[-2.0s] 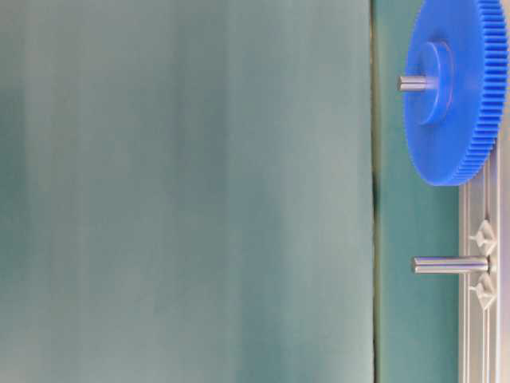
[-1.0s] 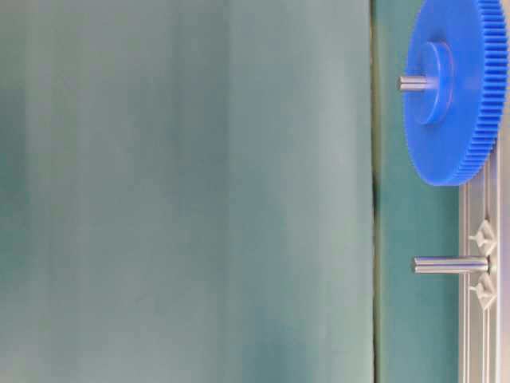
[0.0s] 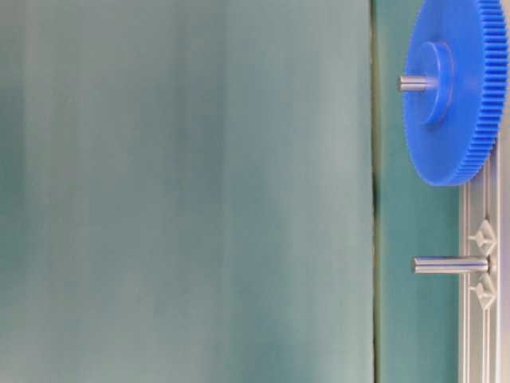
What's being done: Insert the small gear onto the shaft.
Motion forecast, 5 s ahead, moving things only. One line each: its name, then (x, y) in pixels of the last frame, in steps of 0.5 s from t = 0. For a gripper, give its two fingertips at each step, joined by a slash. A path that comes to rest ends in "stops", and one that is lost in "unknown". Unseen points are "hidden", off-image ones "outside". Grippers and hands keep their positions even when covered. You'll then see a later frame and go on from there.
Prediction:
black robot gripper: outside (426, 353)/(416, 342) (508, 324)/(502, 315) outside outside outside outside outside outside outside outside

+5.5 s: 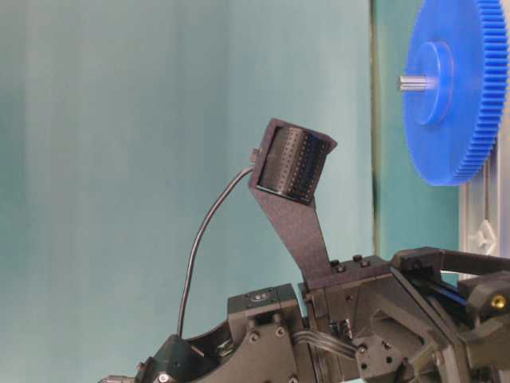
small blue gear: hidden hidden hidden hidden (496, 289) (457, 293) (416, 291) (381, 278) (368, 270) (366, 268) (382, 266)
black robot gripper: outside outside outside outside outside (460, 305)/(437, 288) (413, 298)/(396, 284) (375, 280)/(363, 271) (363, 271)/(352, 263) (360, 269)/(350, 262) (377, 266)/(367, 261)

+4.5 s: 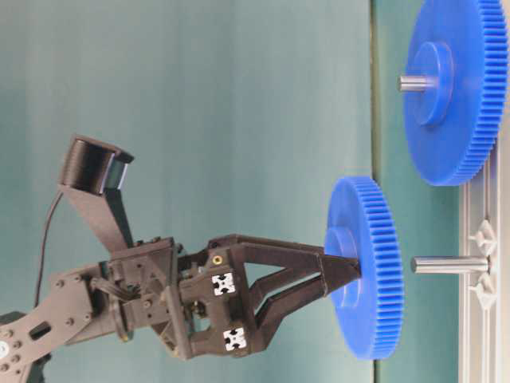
small blue gear: (365, 268) (381, 266) (397, 266) (403, 266) (409, 262) (414, 267) (414, 268) (438, 269) (447, 268) (456, 268) (456, 268)
black robot gripper: (359, 269)/(349, 263) (377, 266)/(366, 261) (393, 266)/(382, 261) (400, 265)/(388, 261) (408, 255)/(395, 254) (413, 258)/(400, 255) (412, 269)/(400, 263) (436, 271)/(422, 264) (430, 286)/(417, 277) (405, 278)/(397, 274) (393, 273)/(391, 268)

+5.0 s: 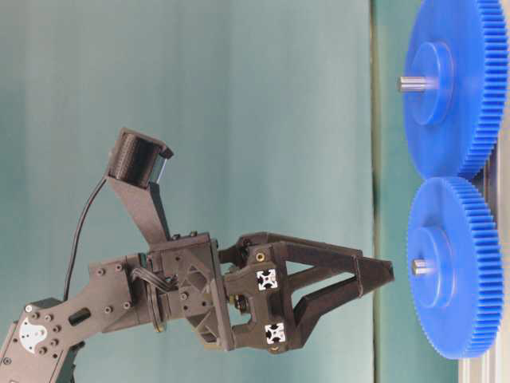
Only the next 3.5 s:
black robot gripper: (393, 273)/(390, 267) (352, 271)/(349, 266) (314, 265)/(311, 259) (309, 269)/(306, 262) (307, 271)/(304, 264) (309, 274)/(306, 266) (313, 278)/(309, 270) (316, 282)/(313, 274)

